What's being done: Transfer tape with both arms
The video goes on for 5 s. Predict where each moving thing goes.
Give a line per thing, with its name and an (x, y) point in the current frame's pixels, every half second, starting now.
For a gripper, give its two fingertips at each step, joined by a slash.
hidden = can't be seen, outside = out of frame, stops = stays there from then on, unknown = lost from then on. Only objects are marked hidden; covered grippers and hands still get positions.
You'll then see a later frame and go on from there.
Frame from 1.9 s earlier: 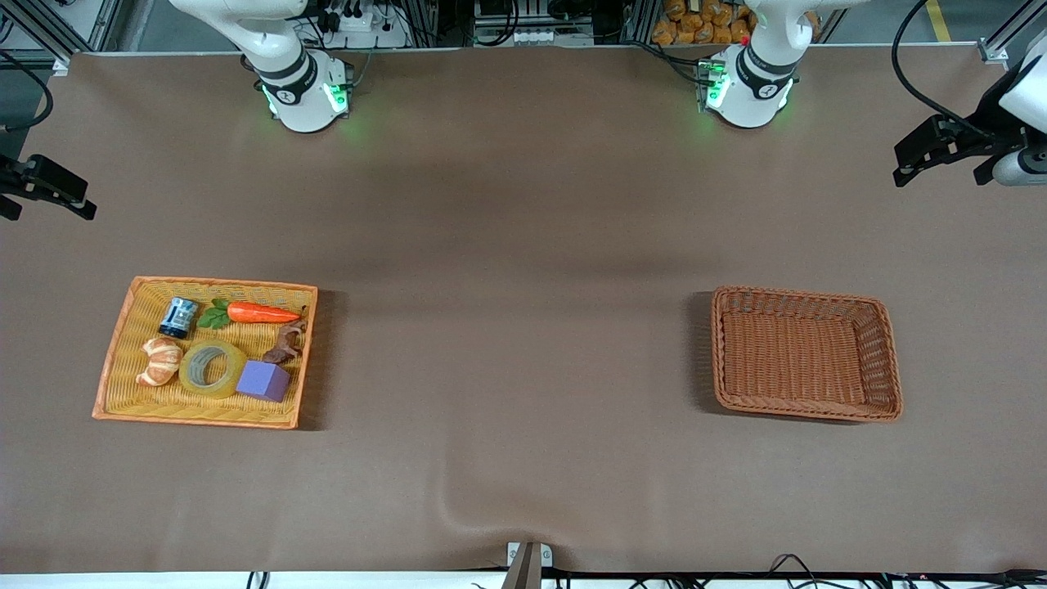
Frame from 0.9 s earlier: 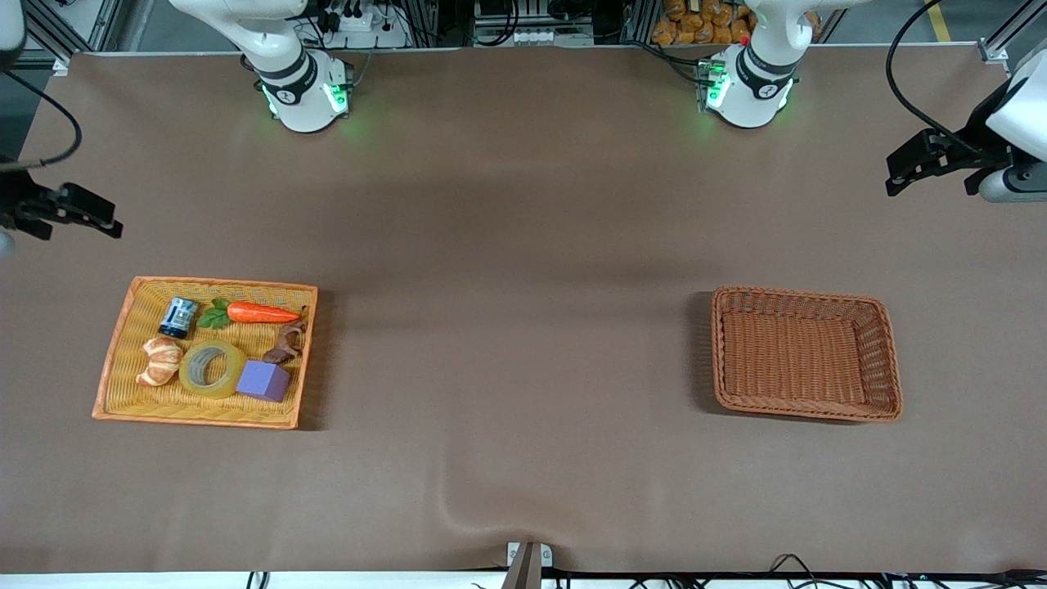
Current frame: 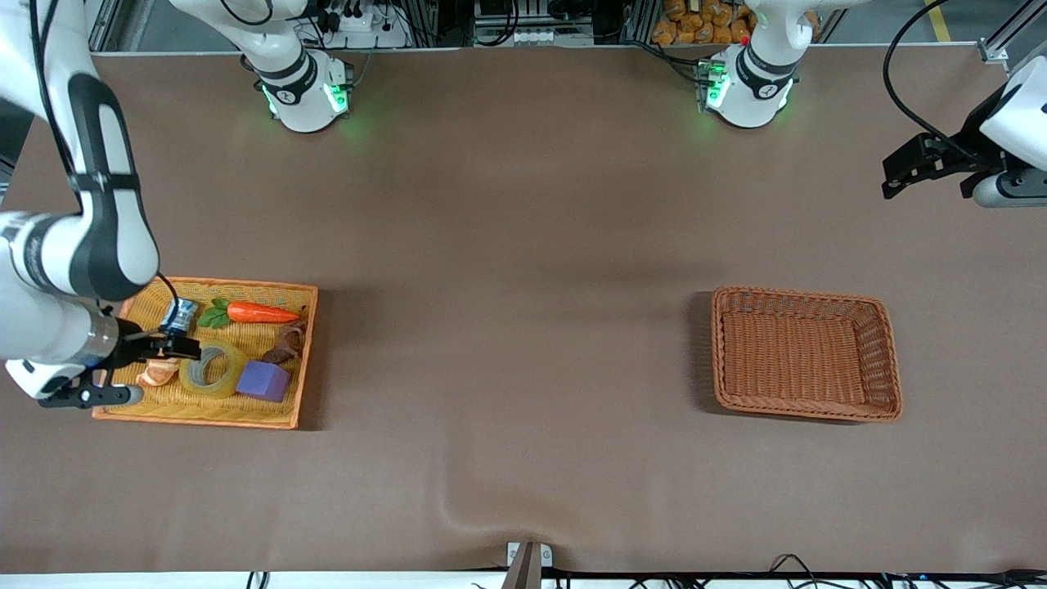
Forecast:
yellow tape roll: (213, 368) (213, 368) (213, 368) (213, 368) (211, 368) (193, 361) (248, 351) (364, 335) (477, 313) (532, 306) (532, 309)
robot's left gripper: (888, 193)/(960, 191) (884, 194)/(955, 193) (883, 195)/(955, 194) (881, 196)/(951, 195) (880, 196)/(951, 196) (878, 199)/(949, 198) (879, 199)/(949, 198) (852, 214)/(920, 215) (845, 224)/(911, 226) (797, 242)/(860, 248) (682, 267)/(737, 270)
robot's right gripper: (144, 356)/(195, 353) (158, 367)/(204, 363) (170, 362)/(214, 358) (181, 365)/(213, 362) (190, 366)/(200, 366) (151, 369)/(162, 368) (200, 356)/(212, 355) (353, 322)/(364, 324) (485, 296)/(496, 297) (505, 299)/(517, 302) (486, 305)/(526, 313)

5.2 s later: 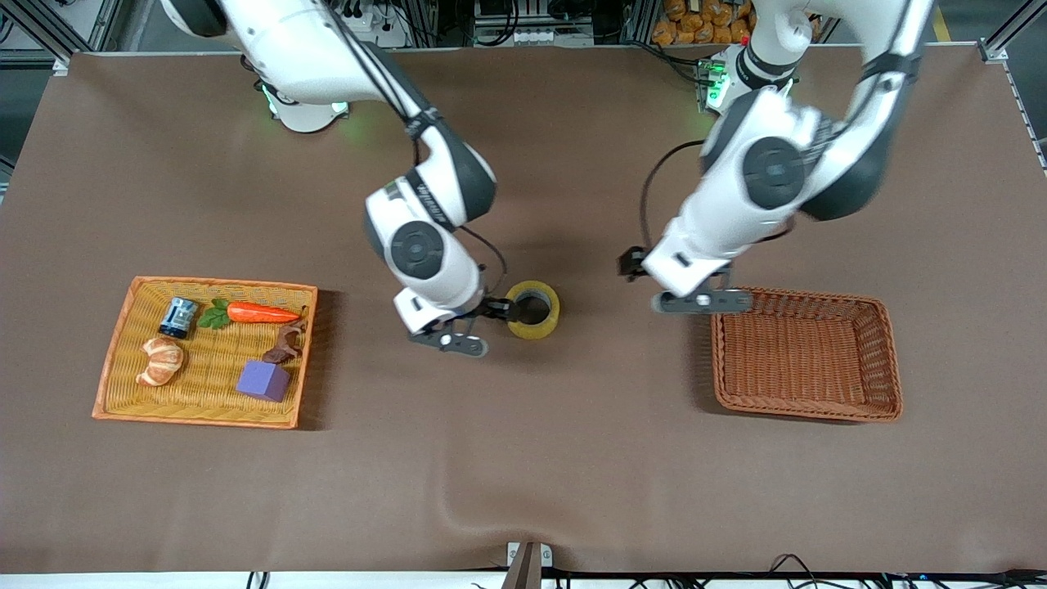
yellow tape roll: (532, 309) (532, 310) (532, 317) (532, 324) (606, 354) (740, 346) (801, 340) (818, 341) stops
robot's left gripper: (628, 277)/(680, 276) (552, 302)/(597, 293) (532, 319)/(570, 312) (544, 319)/(554, 317) (624, 353)/(635, 351) (765, 348)/(777, 347) (825, 343)/(836, 346) (831, 346)/(858, 354) (862, 344)/(920, 352) (885, 290)/(950, 288) (900, 259)/(969, 256)
robot's right gripper: (458, 308)/(503, 317) (355, 325)/(404, 333) (260, 336)/(311, 337) (163, 306)/(220, 300) (100, 264)/(162, 256) (74, 240)/(139, 231) (58, 219)/(124, 215) (47, 218)/(113, 216) stops

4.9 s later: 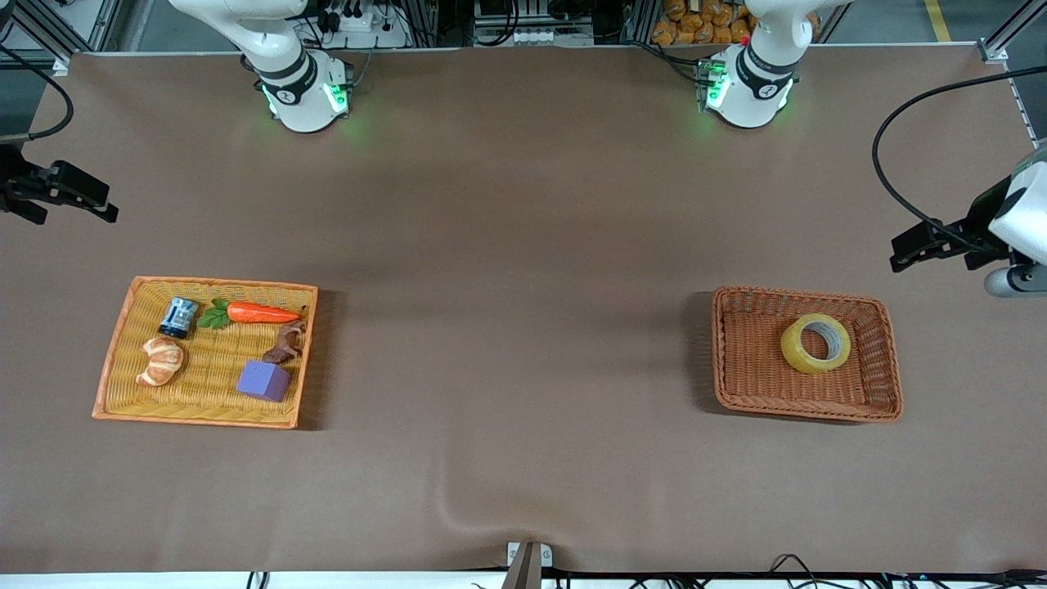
robot's left gripper: (897, 265)/(965, 262) (903, 241)/(972, 238) (893, 224)/(961, 221) (889, 218)/(957, 216) (895, 212)/(965, 210) stops

